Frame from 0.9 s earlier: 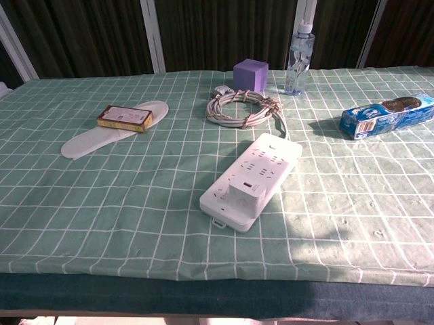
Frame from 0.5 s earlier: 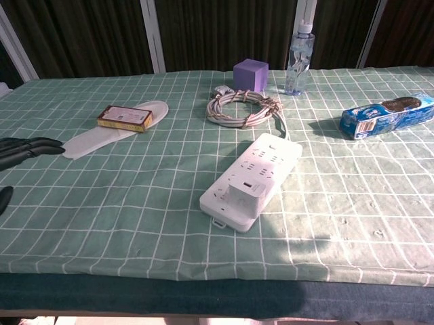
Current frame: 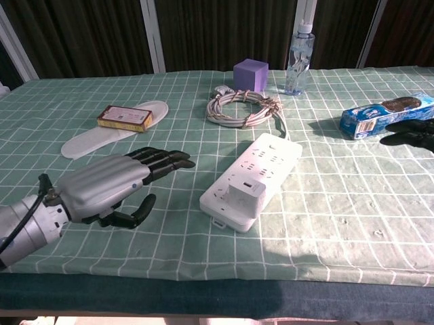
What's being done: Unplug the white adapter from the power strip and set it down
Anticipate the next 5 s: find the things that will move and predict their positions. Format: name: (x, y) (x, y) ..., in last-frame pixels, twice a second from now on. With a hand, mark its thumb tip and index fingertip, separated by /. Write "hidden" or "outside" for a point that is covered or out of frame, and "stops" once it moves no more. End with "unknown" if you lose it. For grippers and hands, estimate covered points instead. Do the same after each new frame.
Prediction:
white power strip: (252, 181) (252, 181) (253, 182) (254, 183) (254, 183) (254, 183) (254, 183) (254, 183) (255, 184) (258, 186) (261, 190)
left robot hand: (153, 196)/(194, 165) (179, 210)/(219, 180) (189, 218)/(228, 188) (191, 221)/(230, 190) (191, 221)/(230, 190) (190, 221)/(229, 191) (190, 222)/(229, 192) (190, 222)/(229, 192) (190, 223)/(228, 192) (191, 224)/(227, 193) (193, 225)/(228, 196)
right robot hand: (433, 223)/(381, 141) (433, 236)/(368, 147) (414, 251)/(338, 154) (350, 250)/(271, 167) (302, 236)/(228, 171) (288, 224)/(221, 165) (270, 228)/(222, 183) (262, 221)/(225, 189) (261, 222)/(225, 190) (258, 223)/(224, 189) (256, 225)/(225, 189)

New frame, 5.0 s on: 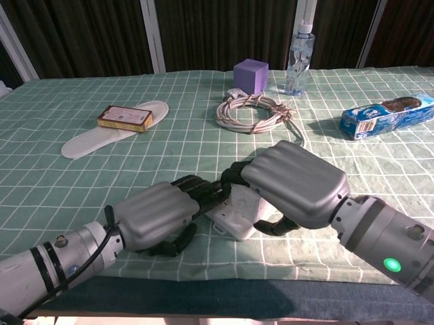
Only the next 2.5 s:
white adapter: (250, 200) (256, 179) (366, 152) (418, 179) (406, 165) (406, 165)
left robot hand: (193, 225)/(228, 196) (195, 226)/(237, 194) (195, 221)/(236, 192) (197, 220)/(237, 181) (197, 211)/(236, 163) (2, 163)/(35, 97)
right robot hand: (256, 225)/(225, 189) (261, 204)/(233, 167) (376, 173)/(340, 144) (433, 192)/(384, 162) (433, 186)/(381, 131) outside

